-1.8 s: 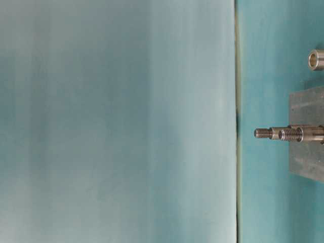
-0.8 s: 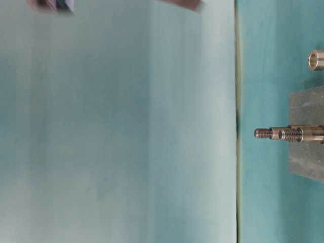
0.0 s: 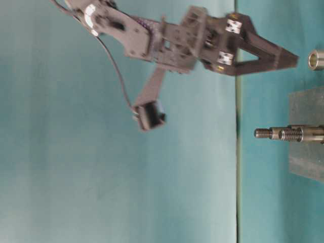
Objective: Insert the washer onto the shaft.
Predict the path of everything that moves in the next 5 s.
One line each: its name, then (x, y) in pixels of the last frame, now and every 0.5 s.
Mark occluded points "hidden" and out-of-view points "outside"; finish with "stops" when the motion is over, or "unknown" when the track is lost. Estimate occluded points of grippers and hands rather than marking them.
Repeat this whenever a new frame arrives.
silver metal washer: (317, 60) (317, 60) (317, 60) (317, 60) (312, 64) (255, 103) (248, 128) (255, 132) (263, 132) (275, 133) (285, 133)
robot's right gripper: (269, 61) (295, 58) (299, 65) (300, 62) (298, 64) (228, 104) (232, 133) (237, 134) (239, 138) (233, 140) (206, 81)

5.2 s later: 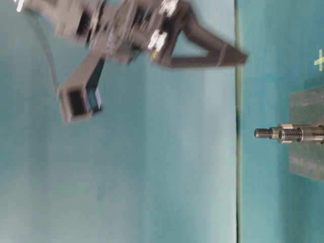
silver metal washer: hidden hidden hidden hidden (323, 51) (284, 86) (262, 127) (271, 133) (273, 138) (281, 137) (290, 136)
robot's right gripper: (224, 54) (300, 41) outside outside outside (243, 84) (238, 121) (250, 124) (250, 130) (256, 128) (256, 129)

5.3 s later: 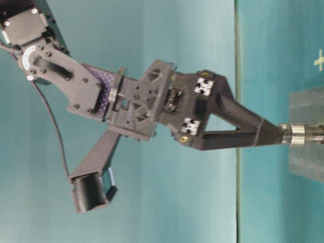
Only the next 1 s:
robot's right gripper: (249, 135) (257, 132) (291, 130)

